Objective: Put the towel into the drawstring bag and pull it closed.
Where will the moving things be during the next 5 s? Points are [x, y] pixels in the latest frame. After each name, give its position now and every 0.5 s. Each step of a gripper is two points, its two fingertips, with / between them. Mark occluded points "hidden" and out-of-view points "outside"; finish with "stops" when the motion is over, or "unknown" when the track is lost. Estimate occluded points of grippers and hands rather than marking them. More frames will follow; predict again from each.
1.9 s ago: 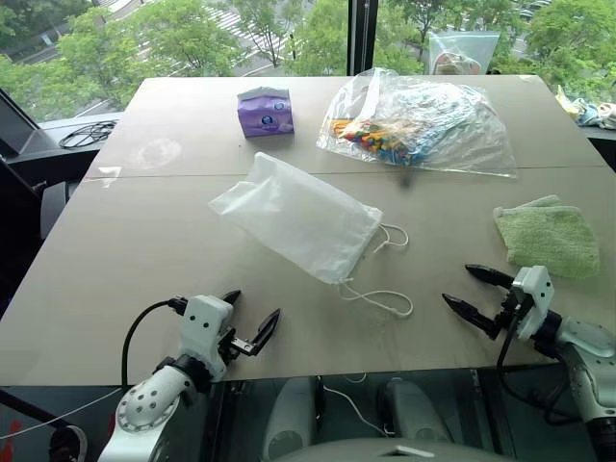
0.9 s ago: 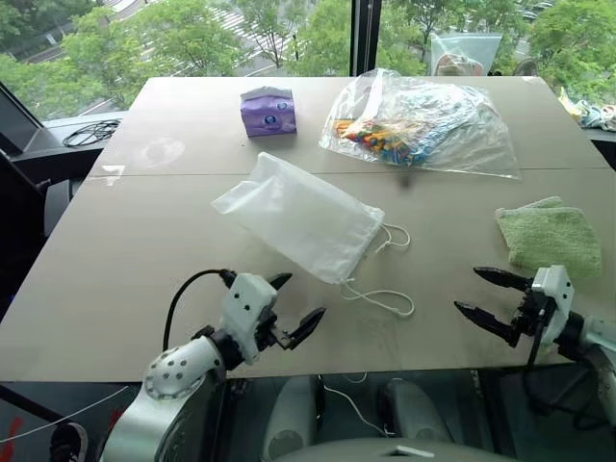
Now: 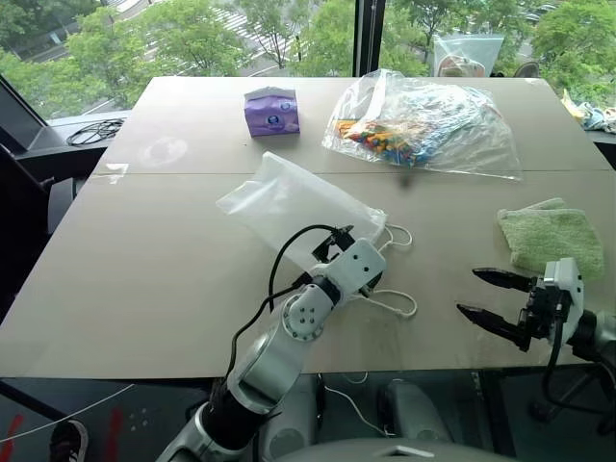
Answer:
white drawstring bag: [304, 218] [296, 209] [285, 197] [278, 187] [283, 183] [294, 186] [296, 187] [293, 186] [311, 188] [330, 195] [342, 202]
green towel: [552, 240] [553, 241] [553, 241] [553, 241] [548, 237] [563, 228] [548, 228] [511, 232] [450, 221] [408, 236] [392, 259]
left gripper: [352, 226]/[379, 258] [330, 216]/[342, 245] [316, 214]/[322, 229] [309, 202]/[313, 206] [309, 192]/[313, 194] [318, 194]/[322, 196] [321, 193]/[325, 195] [321, 188]/[325, 190] [330, 184]/[334, 186] [344, 187]/[346, 189] [354, 196]/[356, 199]
right gripper: [472, 270]/[456, 305] [474, 263]/[457, 298] [472, 255]/[456, 289] [519, 215]/[488, 242] [552, 224]/[526, 240] [557, 229]/[548, 236] [540, 233]/[536, 237] [512, 240]/[509, 245] [456, 228]/[454, 233] [417, 243]/[415, 248] [403, 265]/[402, 270]

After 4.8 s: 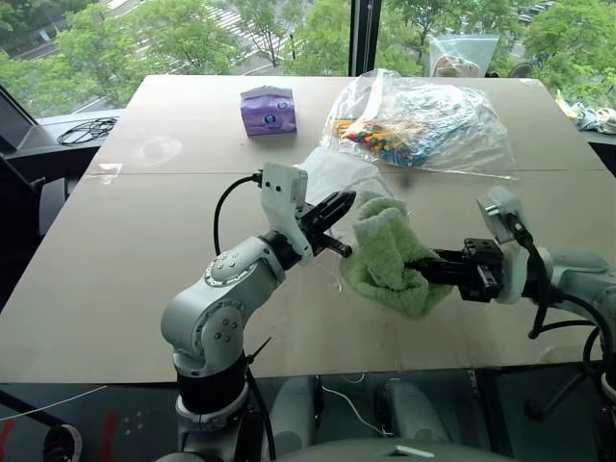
white drawstring bag: [343, 200] [341, 204] [332, 200] [310, 186] [283, 186] [277, 194] [285, 180] [297, 162] [328, 156] [355, 167] [357, 177]
green towel: [393, 256] [390, 264] [390, 260] [392, 236] [370, 201] [360, 200] [366, 189] [375, 176] [385, 178] [386, 187] [378, 191]
left gripper: [354, 192]/[356, 194] [355, 204]/[357, 206] [356, 213]/[358, 216] [357, 218]/[360, 221] [361, 217]/[363, 221] [368, 217]/[370, 220] [373, 219]/[375, 223] [377, 222]/[379, 226] [373, 210]/[376, 214] [365, 182]/[367, 185] [361, 157]/[363, 160]
right gripper: [404, 263]/[403, 268] [400, 269]/[400, 273] [396, 258]/[396, 262] [393, 220]/[391, 225] [381, 194]/[379, 199] [367, 195]/[364, 200] [373, 188]/[370, 193] [384, 179]/[381, 184] [387, 179]/[385, 184] [382, 172]/[379, 176] [371, 171]/[369, 175]

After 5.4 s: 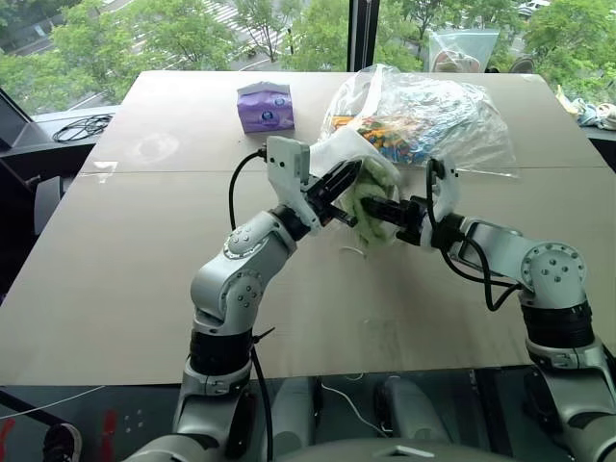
white drawstring bag: [352, 184] [352, 185] [352, 185] [352, 185] [352, 185] [351, 186] [346, 190] [343, 193] [345, 193] [345, 193] [343, 179]
green towel: [369, 200] [364, 198] [360, 193] [355, 187] [355, 187] [354, 189] [352, 196] [351, 202] [354, 204] [353, 205] [348, 187]
left gripper: [360, 160]/[362, 163] [357, 162]/[359, 165] [351, 161]/[353, 163] [345, 159]/[347, 162] [345, 159]/[347, 162] [342, 169]/[348, 176] [337, 193]/[351, 210] [332, 215]/[351, 240] [324, 226]/[340, 252] [324, 237]/[335, 255] [262, 212]/[266, 214]
right gripper: [362, 199]/[361, 204] [376, 207]/[371, 217] [391, 210]/[382, 225] [407, 213]/[394, 234] [411, 229]/[393, 252] [408, 228]/[394, 247] [419, 218]/[411, 228] [427, 210]/[424, 213] [425, 209]/[422, 211] [422, 210]/[419, 211] [456, 179]/[453, 180]

